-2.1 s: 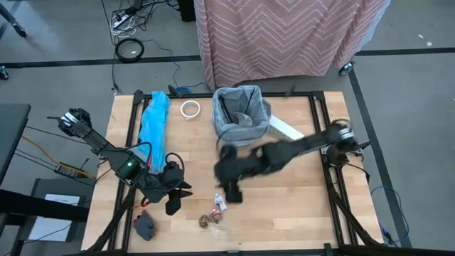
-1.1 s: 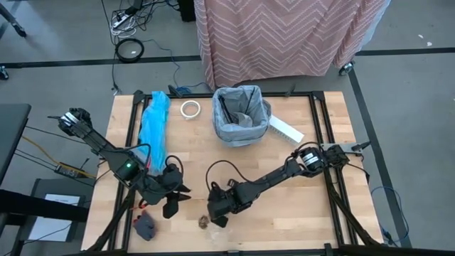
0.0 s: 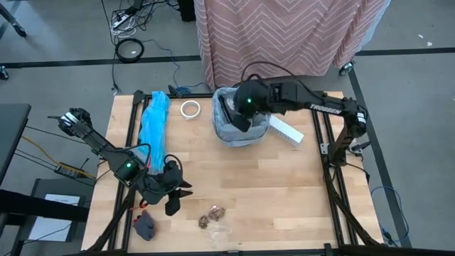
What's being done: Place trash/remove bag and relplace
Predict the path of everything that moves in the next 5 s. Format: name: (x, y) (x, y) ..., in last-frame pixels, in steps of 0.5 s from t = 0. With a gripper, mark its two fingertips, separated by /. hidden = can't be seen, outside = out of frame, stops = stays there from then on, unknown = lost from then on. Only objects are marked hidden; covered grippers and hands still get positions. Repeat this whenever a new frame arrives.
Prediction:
crumpled pinkish wrapper: (216, 213) hidden hidden hidden hidden hidden (232, 93) (240, 111) (242, 122) stops
robot's left gripper: (192, 187)/(193, 193) (200, 199)/(199, 206) (218, 206)/(217, 212) (215, 212)/(214, 218) (218, 200)/(218, 200) (216, 151)/(216, 151) (227, 90)/(227, 90) (240, 109)/(240, 112) (224, 130)/(223, 136) (187, 196)/(185, 202) (201, 215)/(200, 221)
robot's right gripper: (238, 108)/(239, 105) (240, 122)/(244, 106) (244, 125)/(247, 109) (247, 126)/(250, 111) (261, 127)/(263, 115) (264, 123)/(266, 114) (269, 119)/(271, 110) (271, 118)/(273, 109) (270, 120)/(273, 108) (270, 122)/(273, 109) (270, 126)/(272, 113)

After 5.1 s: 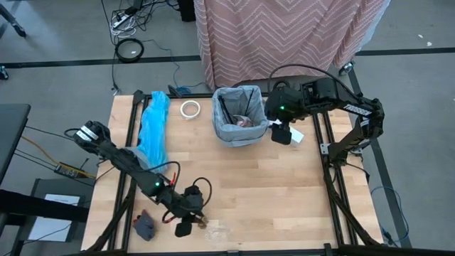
crumpled brown scrap: (203, 223) (203, 223) (201, 223) hidden hidden hidden hidden (234, 121) stops
robot's left gripper: (204, 217)/(203, 223) (207, 218)/(207, 224) (199, 223)/(199, 225) (213, 194)/(213, 194) (228, 123)/(228, 123) (237, 95)/(237, 96) (240, 106)/(241, 113) (192, 126)/(192, 133) (176, 143)/(175, 151) (174, 140)/(174, 148) (176, 139)/(176, 147)
robot's right gripper: (270, 128)/(272, 113) (270, 131)/(272, 116) (270, 132)/(272, 117) (271, 120)/(273, 107) (273, 111)/(275, 99) (276, 104)/(279, 91) (274, 110)/(276, 98) (240, 161)/(237, 147) (216, 213)/(213, 200) (230, 240)/(224, 229) (223, 231)/(220, 224)

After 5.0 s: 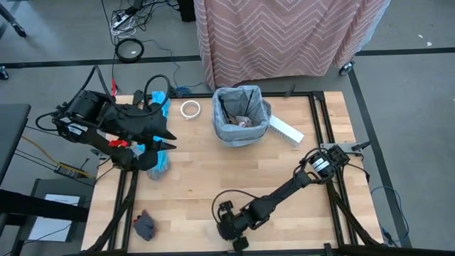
clear plastic scrap: (220, 233) (218, 215) (229, 136) hidden hidden (242, 122) stops
robot's left gripper: (176, 139)/(176, 147) (176, 139)/(176, 147) (177, 133)/(177, 142) (179, 127)/(180, 135) (188, 128)/(190, 136) (207, 91)/(212, 97) (219, 112)/(223, 114) (203, 99)/(205, 99) stops
robot's right gripper: (223, 231)/(220, 224) (216, 208)/(216, 208) (228, 133)/(228, 133) (238, 99)/(238, 99) (235, 116)/(236, 111) (273, 86)/(279, 79) (289, 105)/(295, 100) (271, 116)/(277, 116) (266, 117)/(271, 117) (268, 118)/(268, 118) (271, 101)/(271, 101)

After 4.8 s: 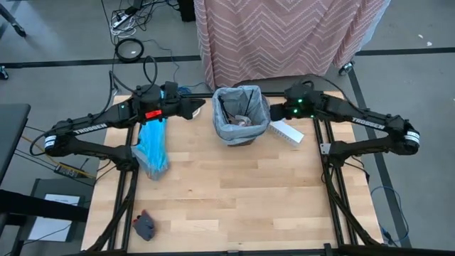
robot's left gripper: (203, 100)/(205, 101) (206, 95)/(208, 95) (207, 97)/(209, 98) (207, 97)/(209, 98) (207, 96)/(209, 98) (214, 95)/(215, 97) (239, 106)/(241, 107) (251, 98)/(253, 99) (258, 106)/(260, 107) stops
robot's right gripper: (270, 111)/(270, 111) (274, 102)/(274, 102) (274, 120)/(280, 119) (267, 122)/(272, 121) (270, 120)/(270, 120) (265, 100)/(265, 100) (260, 96)/(260, 96) (252, 89)/(252, 89) (250, 83)/(250, 83) (278, 94)/(280, 93) (262, 99)/(267, 97)

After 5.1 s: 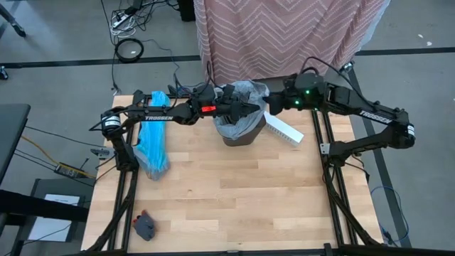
robot's left gripper: (259, 107)/(260, 108) (256, 97)/(257, 99) (255, 97)/(257, 98) (254, 99)/(256, 101) (257, 94)/(256, 94) (253, 110)/(254, 110) (250, 112)/(250, 110) (245, 98)/(245, 96) (254, 91)/(254, 91) (257, 89)/(257, 89) (254, 85)/(254, 85)
robot's right gripper: (263, 98)/(268, 97) (259, 90)/(259, 90) (256, 82)/(256, 82) (254, 97)/(254, 97) (265, 96)/(265, 96) (264, 94)/(264, 94) (270, 95)/(270, 95) (276, 91)/(276, 91) (274, 89)/(274, 89) (262, 90)/(262, 90) (256, 88)/(256, 88)

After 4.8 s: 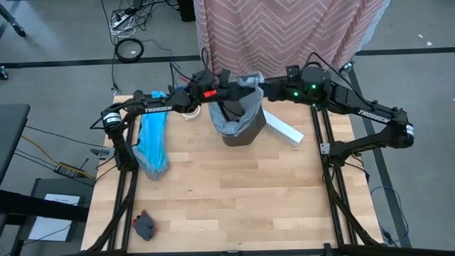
robot's right gripper: (258, 86)/(258, 86) (253, 86)/(253, 86) (257, 81)/(257, 81) (260, 92)/(260, 92) (253, 94)/(255, 88) (246, 96)/(249, 89) (245, 90)/(247, 85) (248, 76)/(248, 76) (256, 69)/(256, 69) (252, 100)/(254, 94) (248, 81)/(251, 75)

